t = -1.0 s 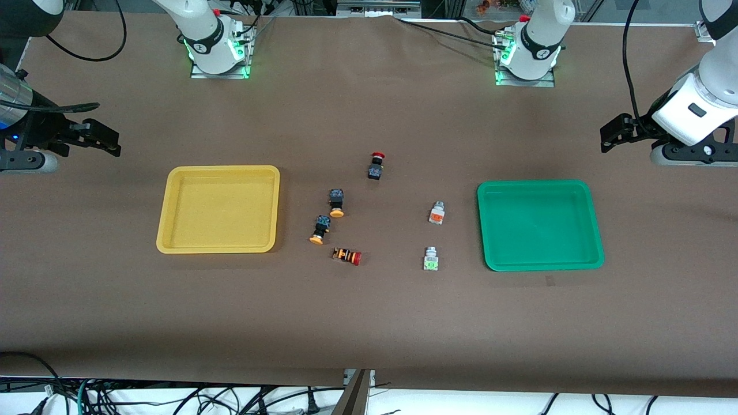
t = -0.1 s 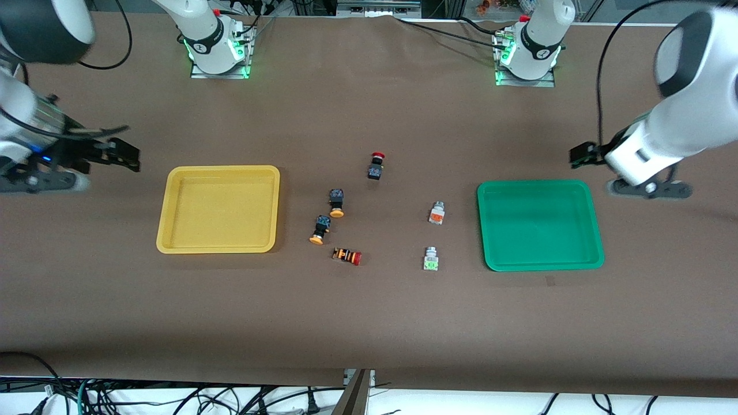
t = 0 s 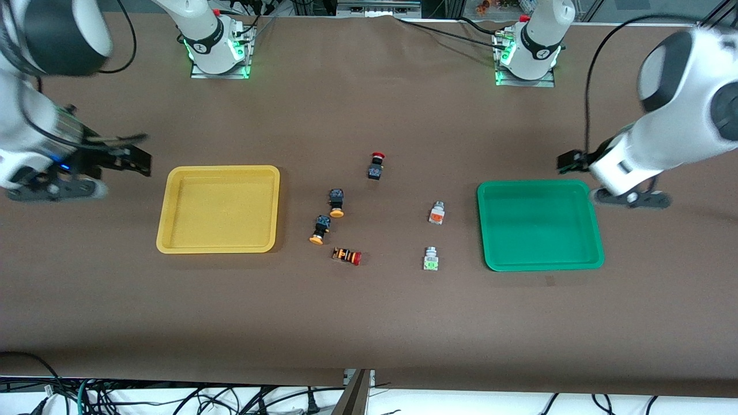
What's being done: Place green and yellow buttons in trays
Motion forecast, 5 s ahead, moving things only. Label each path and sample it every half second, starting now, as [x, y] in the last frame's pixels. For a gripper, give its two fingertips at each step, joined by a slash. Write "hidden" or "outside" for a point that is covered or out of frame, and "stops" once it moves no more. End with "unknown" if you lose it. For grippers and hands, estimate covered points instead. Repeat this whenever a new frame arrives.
black button with yellow cap: [319, 229] [319, 229] [319, 229] hidden hidden hidden hidden hidden hidden [217, 227] [217, 227]
white and green button: [431, 259] [431, 259] [431, 259] hidden hidden hidden hidden hidden hidden [507, 226] [507, 226]
robot's left gripper: [560, 171]/[600, 175] [469, 225]/[503, 234] [415, 252]/[444, 261] [419, 260]/[443, 268] [428, 256]/[442, 260] [492, 238]/[506, 241] [504, 229]/[517, 233] [495, 225]/[521, 234] [445, 212]/[476, 218] [423, 212]/[450, 215] [431, 217]/[444, 218]
robot's right gripper: [104, 176]/[149, 174] [201, 219]/[238, 220] [299, 223]/[330, 228] [304, 224]/[333, 229] [310, 232]/[323, 233] [235, 238]/[250, 237] [209, 229]/[225, 226] [252, 219]/[284, 218] [306, 205]/[336, 204] [319, 205]/[346, 204] [321, 210]/[334, 210]

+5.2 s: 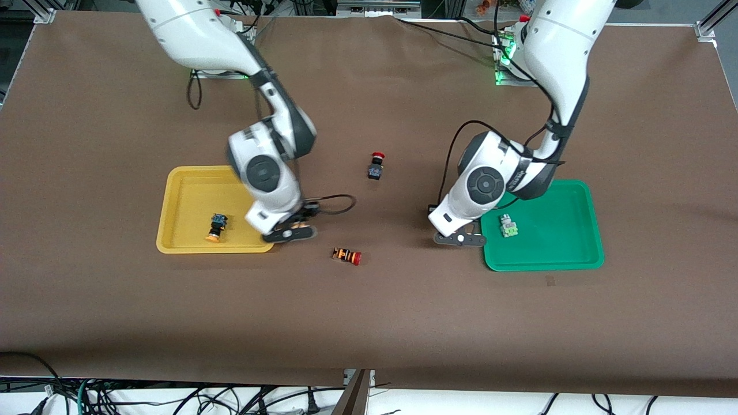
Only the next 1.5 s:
robot's left gripper: [439, 217]/[452, 219] [508, 219]/[523, 222] [540, 231]/[553, 236] [541, 228]/[570, 239]
robot's right gripper: [294, 219]/[307, 217] [240, 218]/[253, 215] [181, 219]/[218, 217] [99, 163]/[144, 163]

